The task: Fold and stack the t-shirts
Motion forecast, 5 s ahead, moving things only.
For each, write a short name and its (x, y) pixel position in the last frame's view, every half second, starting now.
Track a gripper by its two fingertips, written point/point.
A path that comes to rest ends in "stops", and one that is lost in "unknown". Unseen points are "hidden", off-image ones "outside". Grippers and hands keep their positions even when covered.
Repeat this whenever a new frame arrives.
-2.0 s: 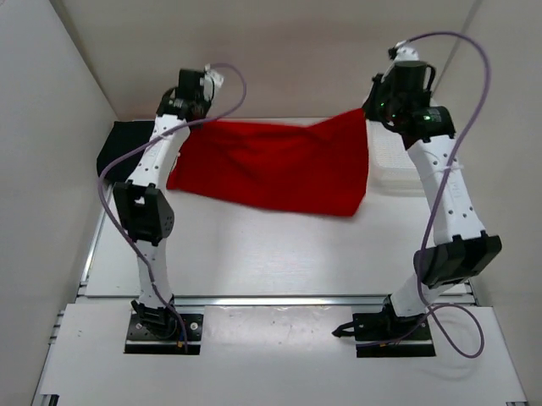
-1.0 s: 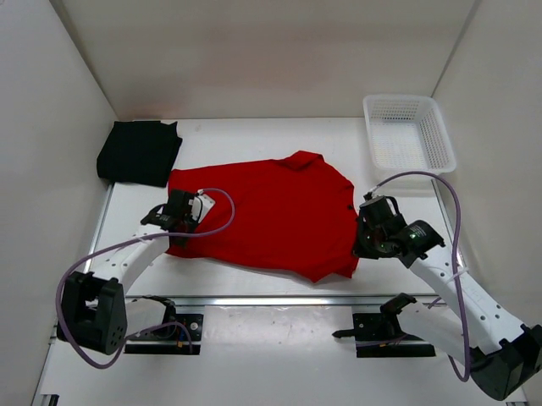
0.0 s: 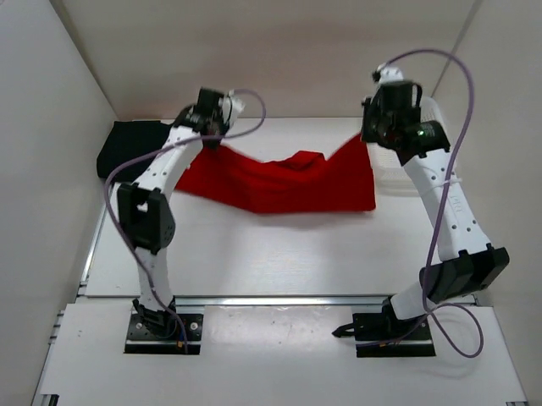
red t-shirt: (279, 179) (287, 161) (271, 201) (269, 206) (269, 206) (269, 206) (271, 201) (277, 148) (273, 178) (267, 220) (268, 226)
robot's left gripper: (210, 140)/(210, 140) (198, 148)/(198, 148) (185, 231)/(199, 244) (178, 240)/(195, 243) (178, 261)/(196, 253) (191, 258)/(201, 251) (199, 237)/(200, 237) (191, 119)/(191, 119) (196, 258)/(196, 258) (177, 247)/(177, 247) (175, 248)/(177, 251)
robot's right gripper: (366, 131)/(366, 131) (380, 177)/(380, 177) (356, 245)/(356, 245) (348, 241)/(348, 241) (348, 237)/(348, 237) (351, 235)/(351, 235) (361, 223)/(361, 223) (389, 125)/(389, 125) (369, 244)/(369, 244) (381, 242)/(381, 242) (380, 252)/(380, 252)

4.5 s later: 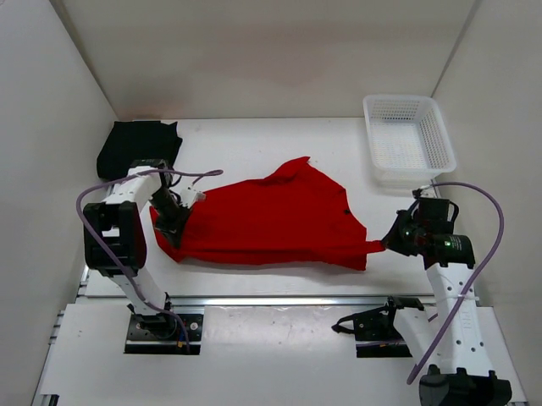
red t-shirt: (267, 220) (268, 226) (269, 231) (267, 233) (263, 233) (272, 218) (278, 208) stops
robot's left gripper: (177, 248)/(177, 248) (175, 248)/(176, 250) (163, 241)/(172, 270) (149, 223)/(173, 237) (157, 211)/(176, 223) (165, 180)/(182, 195) (212, 133)/(232, 148) (166, 126)/(193, 137) (185, 197)/(205, 205) (186, 190)/(207, 196) (192, 203)/(197, 204)
robot's right gripper: (382, 242)/(382, 242) (380, 251)/(380, 251) (378, 261)/(378, 261) (338, 219)/(357, 216) (296, 189)/(296, 189) (306, 172)/(307, 172) (329, 144)/(332, 144) (332, 117)/(341, 116) (341, 234)/(351, 235) (337, 276)/(347, 277) (326, 288)/(343, 288)

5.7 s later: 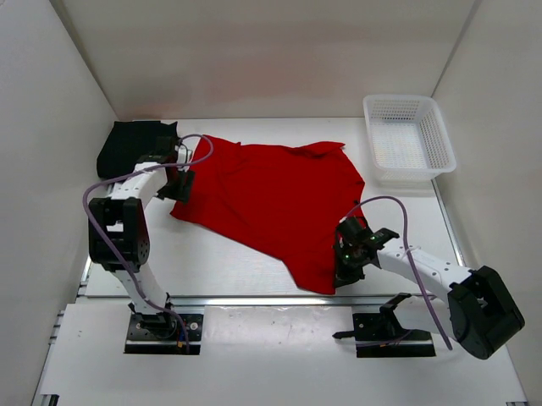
red t-shirt: (276, 205) (274, 205) (271, 205) (268, 205) (267, 206) (267, 206) (267, 206) (267, 206) (265, 201) (264, 192) (265, 188)
robot's left gripper: (164, 198)/(185, 202) (180, 216)/(180, 216) (162, 231)/(179, 237) (166, 208)/(180, 211) (176, 213)/(188, 215) (183, 214)/(184, 214) (177, 211)/(178, 212) (176, 241)/(176, 241) (167, 235)/(167, 235) (167, 204)/(167, 204) (173, 193)/(173, 193)
robot's right gripper: (334, 285)/(334, 285) (350, 267)/(350, 267) (345, 266)/(348, 267) (335, 269)/(341, 270) (335, 277)/(342, 278) (333, 276)/(341, 278) (331, 274)/(346, 277) (330, 275)/(344, 278) (342, 266)/(342, 266) (339, 205)/(339, 205) (339, 181)/(339, 181)

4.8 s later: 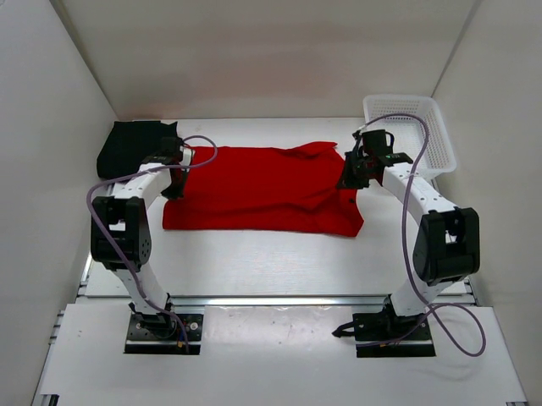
red t-shirt: (264, 189) (265, 186) (265, 186) (265, 186) (265, 187) (265, 197) (263, 211) (260, 222) (260, 222) (260, 222) (273, 223)
robot's left gripper: (171, 197)/(171, 198) (174, 187)/(174, 187) (161, 183)/(183, 189) (156, 215)/(178, 216) (168, 218)/(178, 217) (170, 225)/(170, 225) (157, 246)/(161, 248) (135, 252)/(150, 256) (128, 236)/(146, 240) (127, 236)/(148, 239) (130, 239)/(152, 242)
robot's right gripper: (338, 186)/(338, 186) (339, 177)/(339, 177) (332, 169)/(344, 171) (343, 225)/(356, 227) (340, 225)/(349, 226) (362, 228)/(362, 228) (365, 258)/(365, 258) (351, 236)/(365, 242) (347, 230)/(358, 235) (347, 233)/(356, 235) (366, 238)/(366, 238)

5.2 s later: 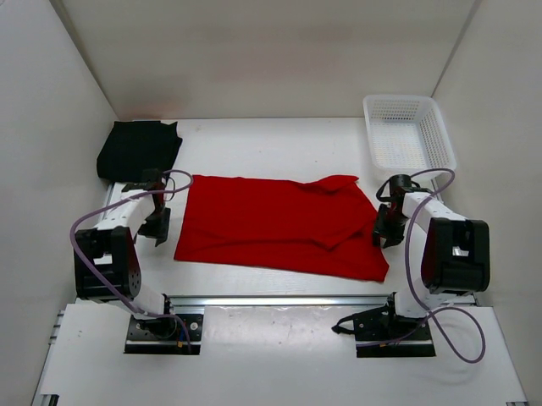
robot's left gripper: (135, 241)/(156, 244) (147, 232)/(167, 236) (149, 235)/(169, 238) (148, 234)/(168, 238) (146, 234)/(167, 238) (160, 187)/(182, 190) (192, 168)/(213, 168) (187, 161)/(209, 160) (187, 174)/(206, 172) (198, 173)/(198, 173) (185, 177)/(185, 177)
robot's right gripper: (374, 242)/(382, 245) (361, 236)/(361, 236) (339, 248)/(339, 248) (331, 238)/(331, 238) (317, 210)/(317, 210) (326, 158)/(336, 159) (337, 174)/(349, 176) (341, 176)/(354, 179) (342, 176)/(354, 180) (346, 177)/(346, 177) (354, 181)/(354, 181)

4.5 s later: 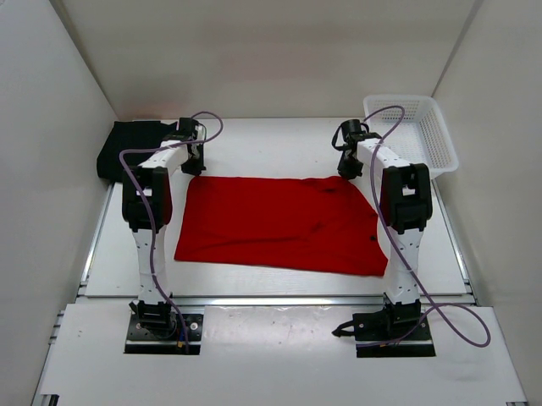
red t-shirt: (283, 224) (282, 225) (281, 240) (280, 232) (280, 237) stops
robot's left gripper: (197, 174)/(197, 174) (183, 176)/(183, 176) (179, 209)/(179, 209) (189, 165)/(189, 165) (182, 194)/(182, 194) (178, 213)/(181, 215) (166, 209)/(180, 220) (197, 191)/(212, 202) (290, 210)/(295, 231) (315, 240)/(327, 255) (288, 230)/(303, 244)
robot's right gripper: (345, 177)/(346, 177) (356, 185)/(356, 185) (349, 227)/(349, 227) (353, 188)/(353, 188) (351, 221)/(351, 221) (347, 233)/(349, 234) (351, 237)/(356, 239) (350, 237)/(360, 243) (362, 236)/(363, 238) (353, 237)/(359, 242) (352, 240)/(352, 240)

